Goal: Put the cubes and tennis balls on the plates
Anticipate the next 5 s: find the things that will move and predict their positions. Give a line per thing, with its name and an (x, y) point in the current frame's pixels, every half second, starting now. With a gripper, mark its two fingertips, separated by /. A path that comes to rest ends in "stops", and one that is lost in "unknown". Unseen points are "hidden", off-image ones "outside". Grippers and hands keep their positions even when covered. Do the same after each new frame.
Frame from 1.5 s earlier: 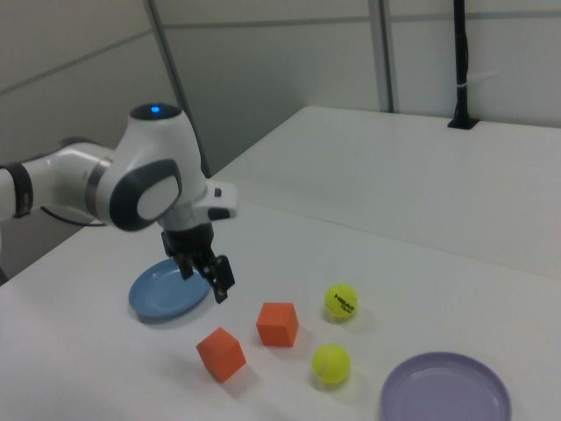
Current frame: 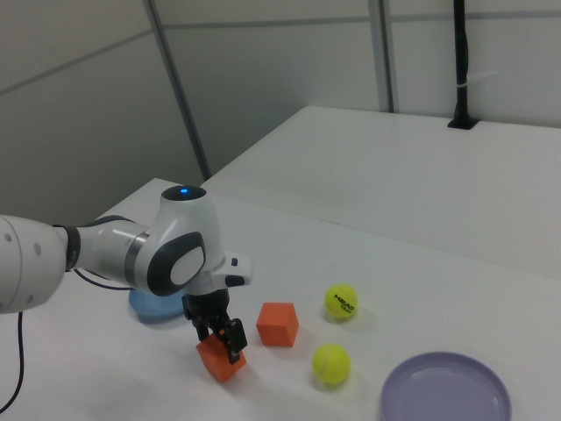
orange cube: (221, 354) (218, 343) (201, 303) (180, 265) (173, 269) (173, 273) (174, 277) stops
gripper: (233, 359)/(205, 339) (230, 361)/(211, 346) (216, 296)/(197, 283) (194, 270)/(177, 260) (187, 272)/(170, 264) (176, 274)/(151, 262) (191, 255)/(164, 245) (253, 267)/(216, 260) (281, 300)/(241, 293) (296, 321)/(256, 313) (298, 326)/(258, 318)

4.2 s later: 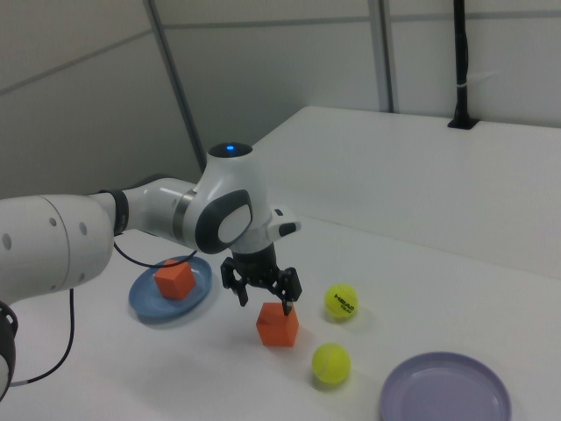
orange cube: (277, 325) (277, 325) (273, 321) (276, 319) (255, 304) (217, 280) (183, 259) (171, 262) (160, 264) stops
gripper: (286, 310)/(246, 303) (299, 325)/(259, 317) (294, 325)/(254, 317) (289, 324)/(250, 317) (285, 320)/(259, 315) (245, 275)/(220, 271) (188, 261)/(164, 258) (168, 264)/(145, 261) (170, 271)/(147, 268) (175, 265)/(142, 259) (185, 233)/(154, 224)

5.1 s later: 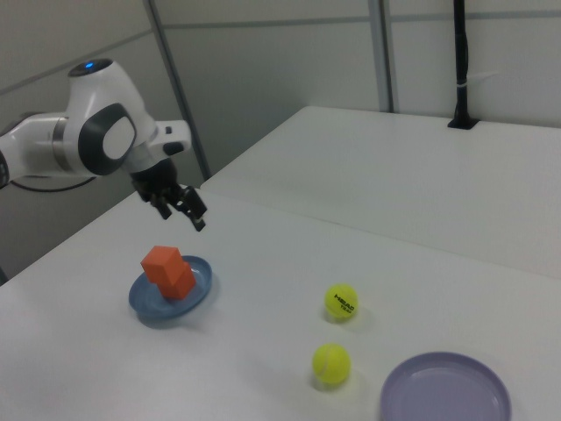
yellow tennis ball: (331, 364) (331, 364) (331, 364) (331, 364) (333, 363) (338, 360) (350, 364) (370, 377) (391, 391) (402, 398) (402, 398)
gripper: (201, 227)/(170, 216) (277, 282)/(243, 262) (322, 333)/(288, 309) (343, 362)/(309, 337) (348, 374)/(314, 349) (345, 379)/(320, 361) (383, 375)/(357, 354) (420, 410)/(394, 384) (433, 386)/(396, 352) (390, 324)/(355, 297) (352, 300)/(319, 277)

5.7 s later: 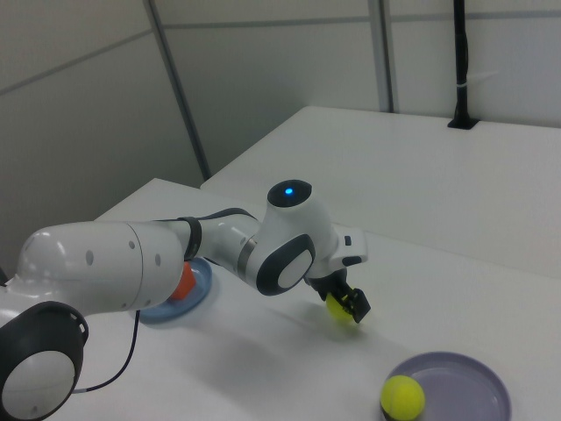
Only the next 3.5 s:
yellow tennis ball with HEAD logo: (343, 303) (354, 279) (424, 328) (451, 364) (446, 386) stops
gripper: (358, 318)/(326, 298) (363, 295)/(340, 280) (443, 336)/(418, 312) (462, 391)/(436, 362) (447, 390)/(410, 352) (378, 327)/(343, 298) (323, 276)/(287, 251) (317, 266)/(281, 240)

